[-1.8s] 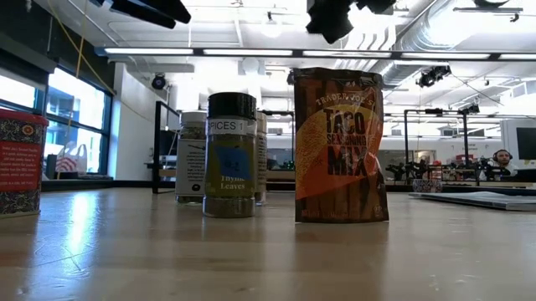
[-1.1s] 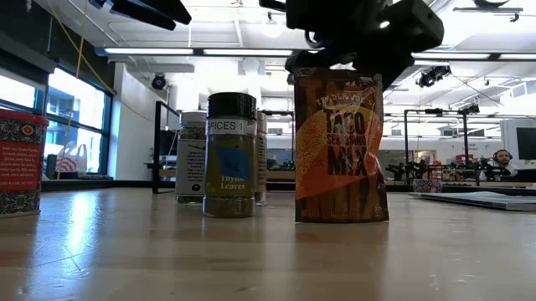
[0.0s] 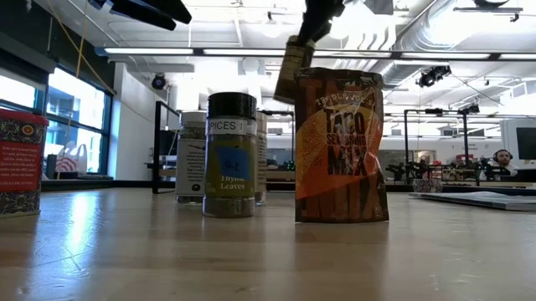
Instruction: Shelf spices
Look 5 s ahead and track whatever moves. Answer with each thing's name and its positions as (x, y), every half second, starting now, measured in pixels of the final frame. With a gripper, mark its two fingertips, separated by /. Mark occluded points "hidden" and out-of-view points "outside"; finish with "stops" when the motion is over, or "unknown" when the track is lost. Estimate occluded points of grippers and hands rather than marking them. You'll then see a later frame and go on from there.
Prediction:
robot's left gripper: (176, 25)/(191, 19) (177, 25)/(191, 19) (177, 26)/(191, 20) (177, 26)/(191, 19) (177, 26)/(191, 20) (177, 26)/(191, 20) (177, 26)/(191, 20) (177, 29)/(191, 21) (179, 27)/(193, 19) (179, 28)/(193, 20) (282, 50)/(295, 38)
robot's right gripper: (300, 46)/(300, 53) (318, 79)/(327, 85) (312, 103)/(320, 108) (317, 127)/(318, 131) (315, 115)/(313, 118) (302, 116)/(301, 119) (315, 104)/(311, 114) (337, 134)/(326, 141) (328, 109)/(315, 120) (373, 82)/(347, 95) (376, 144)/(362, 152)

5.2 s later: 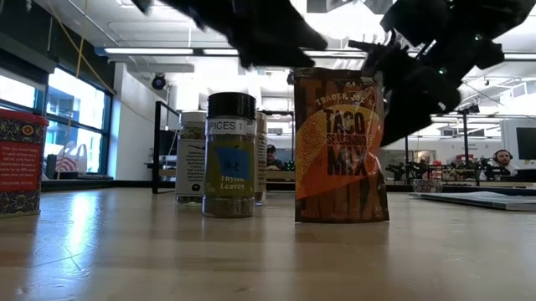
thyme jar with black lid: (230, 156) (230, 156) (230, 156) (230, 156) (230, 156) (230, 156) (228, 156) (223, 155) (218, 155) stops
glass spice jar with white label: (193, 158) (193, 158) (193, 158) (193, 158) (193, 158) (193, 158) (193, 158) (189, 158) (183, 158) stops
spice jar with beige lid: (246, 158) (246, 158) (246, 158) (247, 158) (250, 157) (252, 158) (249, 158) (239, 158) (228, 158) stops
robot's left gripper: (314, 66)/(324, 50) (317, 128)/(326, 126) (316, 130)/(326, 130) (306, 136)/(317, 139) (328, 129)/(340, 126) (328, 133)/(340, 133) (310, 129)/(321, 134) (274, 113)/(282, 124) (248, 89)/(257, 97) stops
robot's right gripper: (360, 151)/(352, 153) (356, 148)/(345, 153) (370, 149)/(357, 156) (395, 122)/(376, 136) (363, 153)/(354, 156) (378, 155)/(367, 160) (401, 145)/(384, 153) (381, 104)/(367, 114) (348, 103)/(335, 114) (354, 116)/(337, 126) (348, 131)/(332, 139)

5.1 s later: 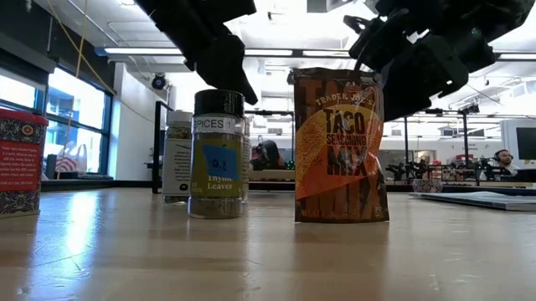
robot's left gripper: (246, 92)/(255, 100) (243, 93)/(252, 102) (231, 66)/(243, 77) (223, 67)/(235, 78) (224, 67)/(236, 78) (225, 70)/(238, 81) (226, 73)/(239, 84) stops
robot's right gripper: (347, 129)/(331, 137) (342, 126)/(331, 134) (300, 80)/(301, 81) (309, 107)/(314, 111) (303, 125)/(309, 128) (300, 108)/(301, 110) (288, 115)/(288, 120) (298, 135)/(299, 138) (305, 138)/(307, 141) (310, 134)/(312, 138) (315, 138)/(317, 141)

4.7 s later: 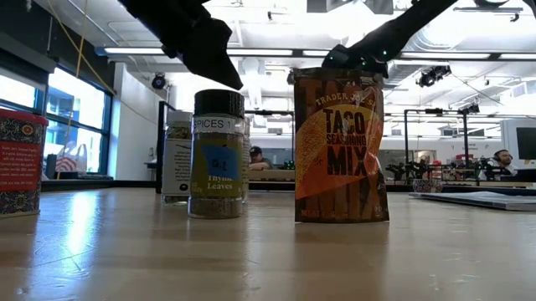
thyme jar with black lid: (218, 155) (218, 155) (218, 155) (218, 155) (218, 155) (218, 154) (218, 154) (220, 147) (244, 84) (274, 27) (268, 77)
robot's left gripper: (228, 75)/(241, 85) (228, 75)/(241, 85) (228, 75)/(241, 85) (189, 61)/(202, 69) (166, 36)/(172, 35) (174, 35)/(185, 35) (174, 35)/(185, 35) (175, 35)/(185, 35) (174, 35)/(185, 35) (176, 30)/(188, 30) (179, 35)/(192, 36)
robot's right gripper: (312, 136)/(314, 139) (317, 136)/(318, 140) (312, 112)/(313, 117) (317, 41)/(309, 53) outside (224, 19)/(219, 55) (211, 85)/(213, 106) (205, 104)/(206, 121) outside/(231, 14) (285, 17)/(289, 28) (273, 100)/(280, 105)

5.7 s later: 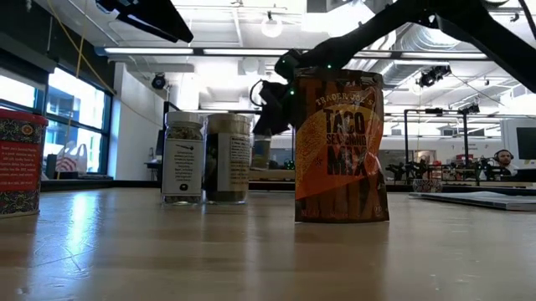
robot's left gripper: (180, 38)/(192, 39) (180, 38)/(192, 38) (180, 38)/(192, 39) (179, 39)/(192, 39) (180, 39)/(192, 39) (180, 39)/(192, 39) (180, 39)/(192, 39) (175, 33)/(186, 31) (165, 24)/(174, 19) (176, 40)/(190, 41) (188, 48)/(205, 49)
robot's right gripper: (253, 131)/(259, 135) (249, 133)/(256, 138) (247, 133)/(253, 137) (245, 132)/(251, 136) (246, 134)/(254, 136) (244, 132)/(251, 134) (243, 123)/(250, 125) (257, 104)/(259, 109) (293, 3)/(282, 16) outside (372, 6)/(334, 49)

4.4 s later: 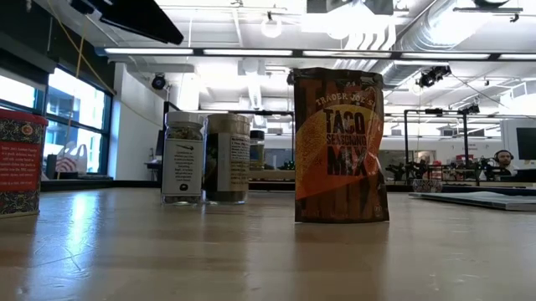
taco seasoning pouch: (340, 146) (340, 146) (340, 146) (332, 181) (324, 207) (324, 207) (337, 210) (361, 214) (376, 215) (368, 206) (349, 195)
robot's left gripper: (172, 38)/(183, 39) (186, 46)/(203, 47) (189, 48)/(206, 49) (189, 48)/(206, 49) (189, 48)/(206, 49) (191, 56)/(208, 56) (205, 50)/(218, 46) (207, 48)/(221, 42) (220, 85)/(230, 83) (227, 112)/(237, 117) (239, 108)/(252, 106)
robot's right gripper: outside outside/(343, 16) (345, 99)/(326, 114) (322, 68)/(322, 68) (317, 28)/(317, 28) (321, 143)/(313, 154) (345, 176)/(328, 186) (372, 112)/(344, 136) (353, 203)/(359, 213) (350, 230)/(354, 232) (333, 153)/(334, 153)

